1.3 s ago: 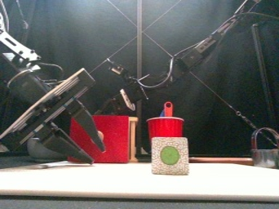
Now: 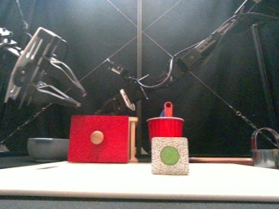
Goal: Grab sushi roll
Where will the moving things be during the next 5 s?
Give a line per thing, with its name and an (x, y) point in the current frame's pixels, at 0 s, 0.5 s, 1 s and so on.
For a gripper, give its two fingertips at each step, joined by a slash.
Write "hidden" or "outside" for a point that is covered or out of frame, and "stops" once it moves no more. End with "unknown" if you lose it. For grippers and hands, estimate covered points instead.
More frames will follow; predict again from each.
left gripper: (85, 95)/(79, 105) (90, 101)/(86, 110) (96, 107)/(92, 116) (101, 107)/(96, 116) (101, 107)/(96, 115) (106, 96)/(102, 105) (104, 71)/(102, 80) (101, 50)/(102, 59) (102, 50)/(102, 58) (103, 54)/(103, 61) (103, 54)/(103, 62)
right gripper: (95, 115)/(97, 117) (95, 115)/(97, 117) (95, 115)/(97, 117) (95, 115)/(97, 117) (95, 115)/(97, 117) (95, 115)/(97, 117) (102, 106)/(104, 108) (110, 93)/(112, 95) (141, 77)/(143, 80) (176, 64)/(178, 68) (177, 66)/(180, 70)

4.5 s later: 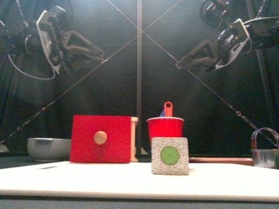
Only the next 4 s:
toy sushi roll with green centre: (170, 156) (170, 156) (170, 156) (170, 156) (170, 156) (170, 156) (170, 156) (180, 156) (185, 155)
left gripper: (103, 54)/(103, 61) (103, 54)/(103, 62) (104, 55)/(104, 62) (103, 62)/(103, 69) (103, 69)/(102, 76) (102, 71)/(102, 78) (102, 73)/(101, 80) (100, 74)/(100, 81) (100, 75)/(99, 82)
right gripper: (176, 64)/(178, 68) (177, 66)/(180, 70) (194, 77)/(198, 80) (209, 91)/(214, 93) (224, 105)/(229, 106) (188, 125)/(211, 131) (152, 145)/(194, 157) (153, 161)/(193, 166) (154, 161)/(189, 162)

